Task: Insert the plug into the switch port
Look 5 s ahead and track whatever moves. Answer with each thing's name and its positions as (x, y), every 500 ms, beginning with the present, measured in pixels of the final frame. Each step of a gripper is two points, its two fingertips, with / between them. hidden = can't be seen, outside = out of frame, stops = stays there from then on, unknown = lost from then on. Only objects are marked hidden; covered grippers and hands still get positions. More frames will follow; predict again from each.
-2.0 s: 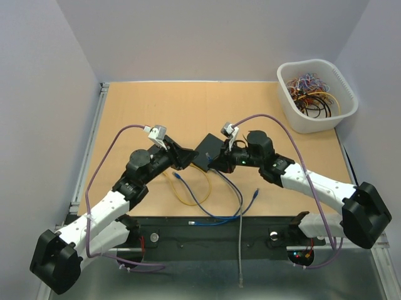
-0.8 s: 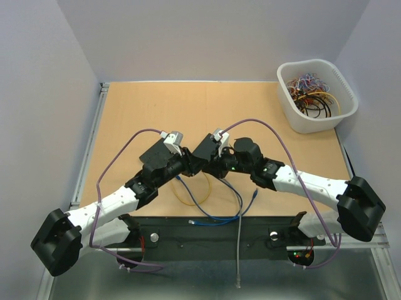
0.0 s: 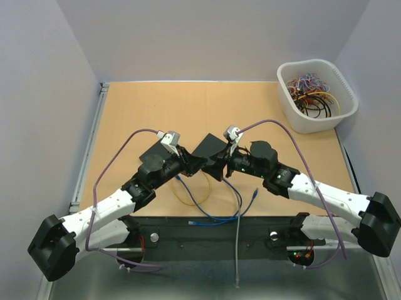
grey ethernet cable: (234, 224) (230, 224) (230, 224) (230, 224) (230, 224) (230, 224) (230, 224) (229, 224) (224, 223) stops
robot's left gripper: (204, 157)/(206, 158) (205, 157)/(206, 158) (205, 158)/(207, 159) (199, 154)/(209, 159) (197, 154)/(204, 156) (195, 151)/(202, 154) (200, 154)/(205, 158) (202, 160)/(202, 161) (191, 153)/(192, 153) stops
robot's right gripper: (201, 169)/(207, 159) (200, 168)/(203, 162) (202, 166)/(202, 165) (201, 167)/(202, 165) (200, 167)/(201, 166) (199, 170)/(200, 169) (198, 175)/(198, 174) (196, 175)/(197, 173) (195, 169)/(203, 158) (187, 170)/(194, 162) (189, 165)/(193, 161)

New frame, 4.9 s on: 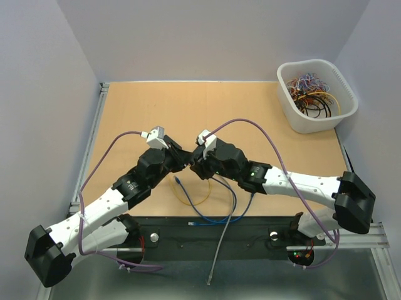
robot's left gripper: (190, 154)/(191, 153) (191, 152)/(192, 152) (185, 144)/(196, 146) (191, 146)/(200, 152) (196, 149)/(196, 149) (194, 152)/(197, 155) (192, 152)/(193, 152) (189, 151)/(189, 150) (192, 148)/(192, 148) stops
robot's right gripper: (190, 166)/(195, 161) (187, 164)/(188, 163) (191, 160)/(191, 159) (188, 169)/(188, 168) (187, 174)/(186, 173) (186, 173)/(185, 172) (187, 170)/(186, 162) (197, 149)/(203, 144) (190, 162)/(196, 157) (191, 157)/(194, 154) (190, 157)/(192, 155)

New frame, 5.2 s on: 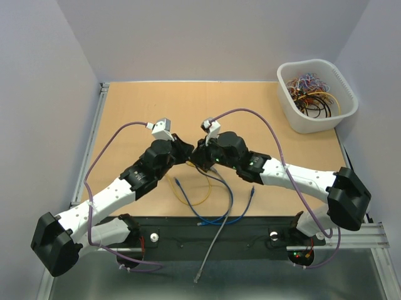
blue ethernet cable: (216, 194) (227, 192) (246, 200) (243, 198) (241, 197) (240, 197) (240, 196) (240, 197) (241, 197) stops
blue ethernet cable: (216, 206) (216, 206) (227, 212) stops
robot's left gripper: (191, 146)/(192, 146) (184, 144)/(197, 141) (185, 138)/(198, 137) (201, 138)/(210, 139) (203, 141)/(210, 142) (203, 141)/(210, 141) (204, 140)/(210, 141) (207, 141)/(213, 142) (207, 142)/(212, 143) (206, 143)/(210, 144) (206, 145)/(211, 146)
robot's right gripper: (190, 155)/(192, 154) (215, 153)/(217, 152) (233, 168)/(235, 168) (224, 168)/(226, 167) (221, 166)/(223, 166) (217, 167)/(219, 166) (217, 167)/(218, 166) (219, 166)/(220, 165) stops

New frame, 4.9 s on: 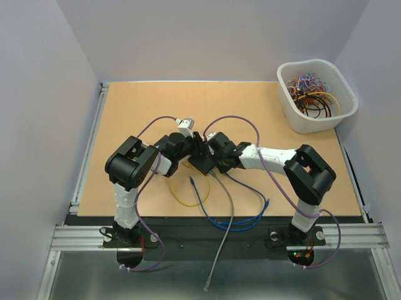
black network switch: (207, 155) (209, 156) (212, 155) (217, 148) (221, 136) (213, 124) (207, 111) (205, 105) stops
blue ethernet cable: (243, 197) (247, 197) (250, 196) (251, 194) (249, 185) (240, 173) (230, 159) (225, 153) stops
grey ethernet cable: (223, 227) (225, 227) (229, 226) (233, 220) (234, 207) (225, 190) (211, 172) (204, 164) stops
robot's left gripper: (206, 145)/(210, 145) (206, 146)/(211, 147) (207, 146)/(213, 146) (214, 139)/(219, 140) (219, 126)/(230, 129) (198, 116)/(213, 117) (194, 109)/(209, 109) (179, 122)/(196, 120) (163, 146)/(180, 143) (147, 145)/(166, 143) (148, 145)/(167, 144)
robot's right gripper: (220, 168)/(222, 167) (221, 168)/(223, 167) (221, 168)/(222, 167) (225, 163)/(226, 162) (228, 149)/(230, 149) (216, 136)/(217, 135) (209, 120)/(210, 120) (207, 119)/(219, 117) (193, 141)/(199, 138) (195, 166)/(198, 164) (195, 173)/(198, 172)

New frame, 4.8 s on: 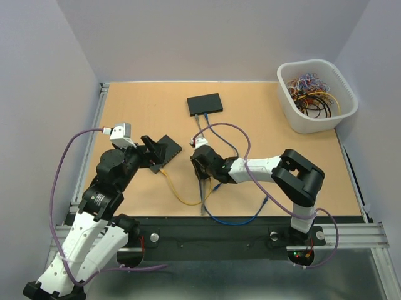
blue ethernet cable: (227, 207) (236, 208) (233, 210) (229, 211) (227, 211) (226, 211) (221, 208) (217, 206) stops
robot's left gripper: (148, 146)/(167, 143) (149, 146)/(168, 144) (178, 163)/(185, 165) (183, 163)/(187, 168) (189, 168)/(192, 173) (192, 171)/(192, 172) (191, 170)/(191, 170) (180, 158)/(180, 158) (179, 160)/(179, 160) (179, 160)/(179, 160) (178, 160)/(184, 159)
robot's right gripper: (196, 172)/(199, 170) (199, 179)/(199, 179) (192, 185)/(192, 185) (192, 183)/(192, 182) (191, 180)/(191, 180) (190, 179)/(190, 179) (189, 182)/(194, 166) (191, 165)/(201, 155) (180, 170)/(187, 162) (180, 171)/(184, 167) (182, 172)/(184, 171)

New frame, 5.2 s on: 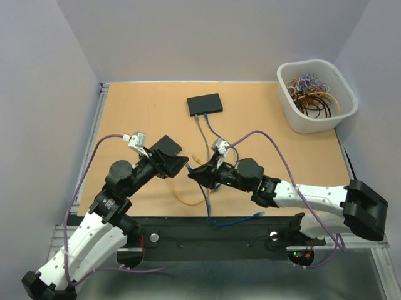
black network switch: (160, 154) (160, 154) (160, 154) (160, 154) (160, 154) (160, 154) (160, 153) (159, 153) (158, 152) (157, 149) (156, 145)
blue ethernet cable: (218, 205) (222, 208) (222, 209) (218, 199) (219, 198) (209, 202) (204, 202) (202, 201) (201, 200) (200, 198) (199, 195)
yellow ethernet cable: (190, 184) (190, 184) (190, 184) (190, 184) (190, 184) (190, 184) (190, 183) (190, 183) (190, 182) (190, 178) (189, 172)
robot's left gripper: (177, 156)/(188, 157) (184, 155)/(189, 167) (184, 157)/(188, 169) (167, 145)/(178, 146) (154, 140)/(168, 134) (139, 137)/(150, 130) (148, 137)/(157, 131) (151, 141)/(159, 134) (152, 141)/(160, 135) (152, 137)/(158, 134) (151, 133)/(157, 129)
robot's right gripper: (188, 173)/(189, 171) (194, 176)/(194, 175) (192, 179)/(192, 178) (195, 164)/(196, 163) (198, 158)/(199, 158) (181, 166)/(182, 165) (174, 165)/(175, 164) (173, 165)/(174, 164) (174, 163)/(175, 162) (173, 158)/(174, 157) (169, 152)/(170, 151)

